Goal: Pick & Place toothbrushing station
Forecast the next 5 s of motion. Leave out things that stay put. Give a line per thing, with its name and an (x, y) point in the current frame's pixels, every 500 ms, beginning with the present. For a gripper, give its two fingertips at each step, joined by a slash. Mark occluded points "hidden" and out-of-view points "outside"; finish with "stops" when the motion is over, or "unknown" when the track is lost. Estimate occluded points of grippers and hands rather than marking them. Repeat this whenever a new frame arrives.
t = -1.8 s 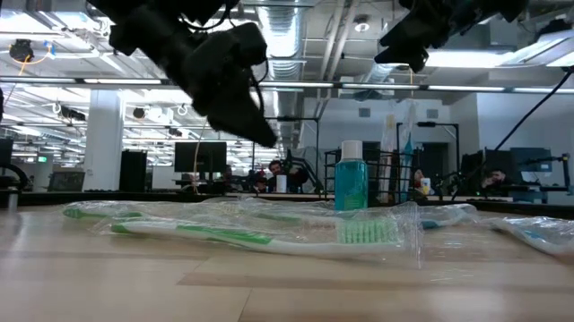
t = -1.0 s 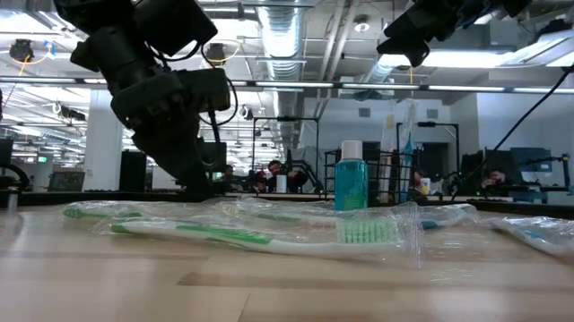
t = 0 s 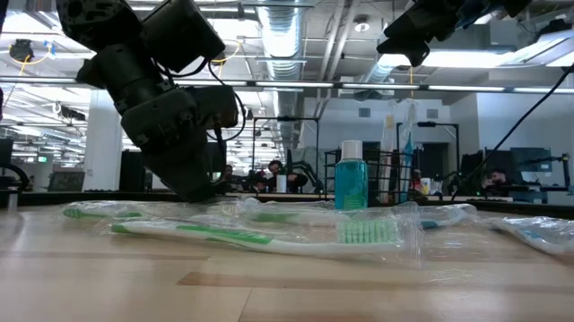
wrapped green toothbrush: (273, 217) (272, 210) (274, 127) (272, 99) (276, 101) (279, 87) (279, 83) (280, 81) (281, 80) stops
robot's left gripper: (215, 221)/(215, 219) (219, 212)/(219, 212) (233, 140)/(233, 140) (236, 115)/(236, 115) (245, 119)/(245, 118) (248, 93)/(248, 92) (247, 85)/(248, 84) (248, 85)/(248, 84) (248, 83)/(248, 82) (251, 82)/(252, 74) (254, 70)/(254, 61)
robot's right gripper: (386, 35)/(379, 49) (385, 35)/(379, 49) (373, 45)/(366, 56) (371, 28)/(361, 37) (358, 47)/(352, 48) (326, 56)/(321, 52) (320, 80)/(311, 70) (316, 89)/(309, 78) (317, 87)/(315, 85) stops

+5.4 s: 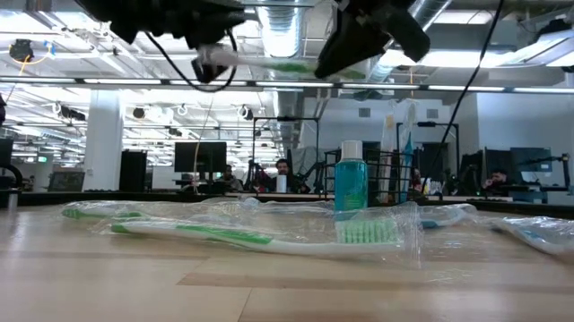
wrapped green toothbrush: (286, 66) (302, 43) (319, 20) (328, 5) (328, 3) (327, 1) hidden hidden hidden (304, 3) (302, 5)
robot's left gripper: (246, 18)/(244, 10) (239, 5)/outside (240, 5)/(238, 0) outside outside outside outside outside outside outside outside
robot's right gripper: (319, 75)/(319, 74) (333, 32)/(333, 32) (324, 0)/(324, 1) outside/(309, 0) outside outside outside outside outside outside outside

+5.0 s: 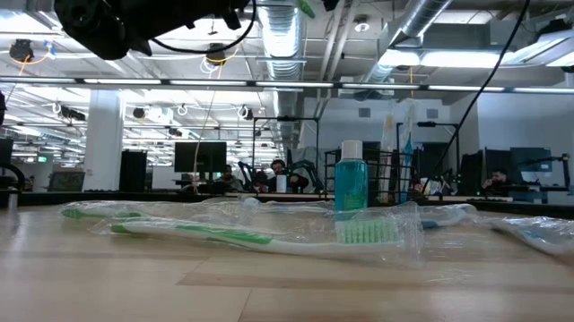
wrapped green toothbrush: (302, 5) (291, 18) (291, 29) (298, 38) (301, 43) (301, 44) (302, 47) (309, 45) (328, 42) (360, 54) (382, 72)
robot's left gripper: outside outside (289, 10)/(289, 9) (308, 25)/(308, 25) (309, 35)/(309, 34) (308, 36)/(308, 36) (308, 37)/(308, 37) (307, 42)/(308, 37) (304, 45)/(307, 39) stops
robot's right gripper: outside outside outside outside outside (281, 1)/(281, 10) (277, 8)/(277, 12) (281, 12)/(281, 12) (309, 6)/(309, 6) (355, 19)/(355, 20) (368, 44)/(369, 44)

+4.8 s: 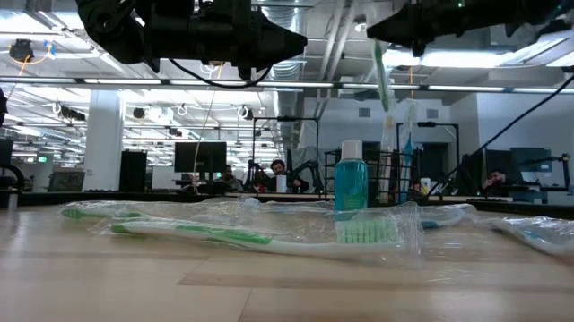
wrapped green toothbrush: (379, 61) (385, 88) (388, 102) (390, 108) (393, 114) (396, 120) (400, 123) (400, 129) (398, 138) (395, 148) (395, 150)
robot's right gripper: (367, 33)/(367, 34) (371, 60)/(371, 61) (375, 74)/(375, 75) (377, 79)/(377, 79) (381, 80)/(381, 81) (387, 86)/(387, 86) (394, 88)/(394, 88) (387, 103)/(387, 104) (380, 118)/(381, 121) (380, 118)/(382, 122) (384, 98)/(386, 105)

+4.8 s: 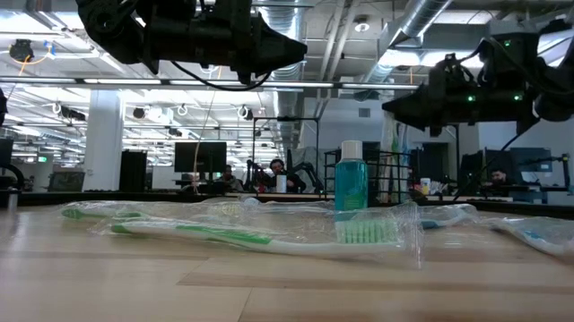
wrapped blue toothbrush: (296, 207) (296, 207) (296, 207) (296, 207) (296, 207) (296, 207) (296, 207) (297, 206) (299, 205) (291, 158) (267, 129)
robot's left gripper: (304, 56)/(307, 50) (304, 57)/(307, 51) (292, 93)/(297, 90) (266, 148)/(270, 147) (251, 165)/(254, 163) (243, 186)/(249, 184) (240, 200)/(245, 200) (246, 200)/(246, 200) (248, 193)/(248, 193) (260, 107)/(260, 107) (269, 68)/(269, 68)
robot's right gripper: (381, 106)/(383, 112) (390, 75)/(390, 85) (398, 58)/(394, 67) (389, 77)/(385, 85) (391, 73)/(386, 81) (391, 73)/(386, 81) (391, 73)/(386, 81) (391, 73)/(386, 81) (391, 74)/(386, 81) (391, 73)/(386, 82) (380, 70)/(375, 79)

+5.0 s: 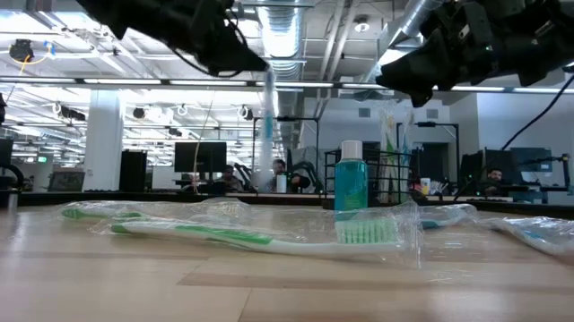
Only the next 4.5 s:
wrapped blue toothbrush: (267, 129) (278, 97) (280, 84) (277, 81) (274, 80) (270, 80) (264, 80) stops
robot's left gripper: (269, 68)/(269, 68) (280, 26)/(280, 26) (282, 16)/(282, 16) stops
robot's right gripper: (380, 70)/(375, 79) (350, 57)/(345, 68) (314, 41)/(310, 53) (294, 34)/(291, 46) (293, 37)/(290, 49) (285, 41)/(282, 52) (277, 36)/(274, 47) (276, 39)/(275, 45) stops

